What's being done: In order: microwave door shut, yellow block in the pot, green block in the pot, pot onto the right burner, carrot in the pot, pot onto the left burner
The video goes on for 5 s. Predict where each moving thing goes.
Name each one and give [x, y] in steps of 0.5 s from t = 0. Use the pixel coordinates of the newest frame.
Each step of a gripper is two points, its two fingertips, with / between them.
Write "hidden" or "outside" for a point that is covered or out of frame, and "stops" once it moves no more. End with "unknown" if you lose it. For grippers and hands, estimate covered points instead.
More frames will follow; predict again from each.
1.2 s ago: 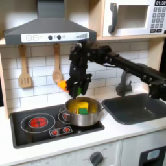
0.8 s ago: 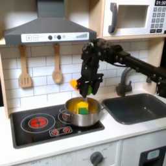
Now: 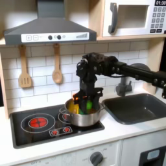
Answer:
orange toy carrot: [83, 101] [84, 103] [84, 104] [84, 103] [84, 103] [84, 103] [84, 103] [83, 103] [81, 102] [79, 102] [75, 102]
silver metal pot: [82, 112] [82, 112] [82, 112] [82, 112] [82, 112] [82, 112] [82, 112] [82, 112] [82, 112] [78, 112] [72, 113]
yellow block: [82, 107] [82, 107] [82, 107] [82, 107] [82, 107] [82, 107] [82, 107] [83, 108] [83, 108] [79, 109] [74, 110]
green block: [83, 112] [83, 112] [83, 112] [83, 112] [83, 112] [83, 112] [83, 112] [83, 112] [83, 112] [78, 112] [73, 113]
gripper: [83, 110]/[91, 108] [82, 109]/[92, 106] [78, 101]/[91, 97] [71, 98]/[84, 95] [66, 100]/[79, 97] [71, 104]/[73, 103] [73, 108]/[73, 108] [73, 112]/[73, 112] [69, 113]/[69, 113] [63, 112]/[63, 112] [57, 113]/[57, 113]

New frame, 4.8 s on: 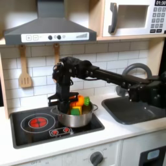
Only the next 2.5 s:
orange toy carrot: [78, 101] [72, 102] [66, 102] [59, 104] [53, 106] [52, 106]
silver metal pot: [75, 113] [69, 113] [63, 114] [56, 116] [49, 117] [49, 117]
yellow block: [77, 109] [71, 110] [65, 111] [57, 112] [52, 113] [51, 113]
green block: [75, 113] [69, 113] [64, 114] [57, 116] [52, 117] [51, 117]
gripper: [60, 112]/[60, 112] [54, 114]/[54, 114] [48, 115]/[48, 115] [42, 117]/[42, 117] [37, 118]/[37, 118] [34, 119]/[38, 118]

